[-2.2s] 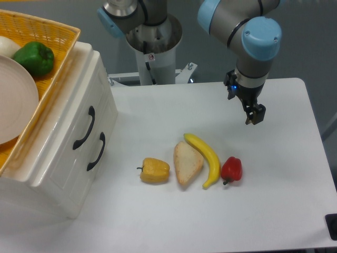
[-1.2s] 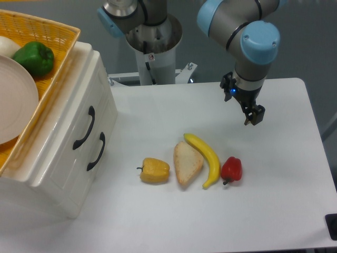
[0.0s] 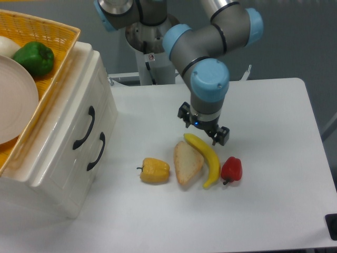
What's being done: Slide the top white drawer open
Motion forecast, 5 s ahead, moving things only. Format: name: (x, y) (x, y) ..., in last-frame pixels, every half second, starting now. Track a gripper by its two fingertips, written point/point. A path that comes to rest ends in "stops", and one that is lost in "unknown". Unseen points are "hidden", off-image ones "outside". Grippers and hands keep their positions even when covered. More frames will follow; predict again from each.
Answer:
gripper: (214, 142)/(189, 127) (191, 147)/(165, 134) (173, 147)/(145, 136) (160, 144)/(130, 133) (141, 144)/(111, 134) (127, 144)/(97, 133) (123, 141)/(93, 130) (119, 140)/(89, 129) (119, 138)/(89, 127) (118, 137)/(88, 126) (116, 139)/(87, 127)

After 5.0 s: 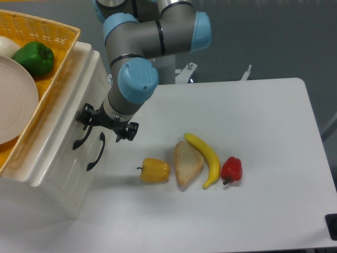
white drawer with black handle: (69, 128) (69, 128) (69, 128) (70, 128) (71, 128) (75, 129) (77, 129) (80, 129) (84, 130) (90, 130) (95, 131)
gripper: (116, 139)/(87, 127) (116, 140)/(86, 129) (115, 141)/(86, 129) (118, 141)/(89, 130) (119, 142)/(89, 131) (127, 142)/(97, 131) (131, 144)/(101, 134) (138, 146)/(108, 136) (146, 148)/(116, 137) (158, 148)/(128, 138) (169, 151)/(138, 142)

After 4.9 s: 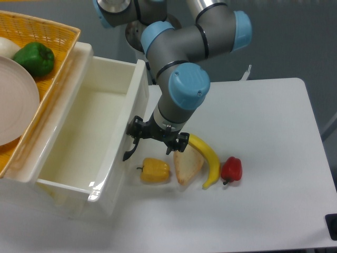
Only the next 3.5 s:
white drawer with black handle: (94, 131) (98, 131) (102, 132) (105, 132) (103, 132) stops
gripper: (165, 151)/(135, 141) (177, 150)/(147, 142) (183, 150)/(153, 142) (190, 151)/(160, 142) (189, 150)/(159, 142) (180, 149)/(151, 140) (183, 149)/(153, 140) (199, 151)/(169, 139)

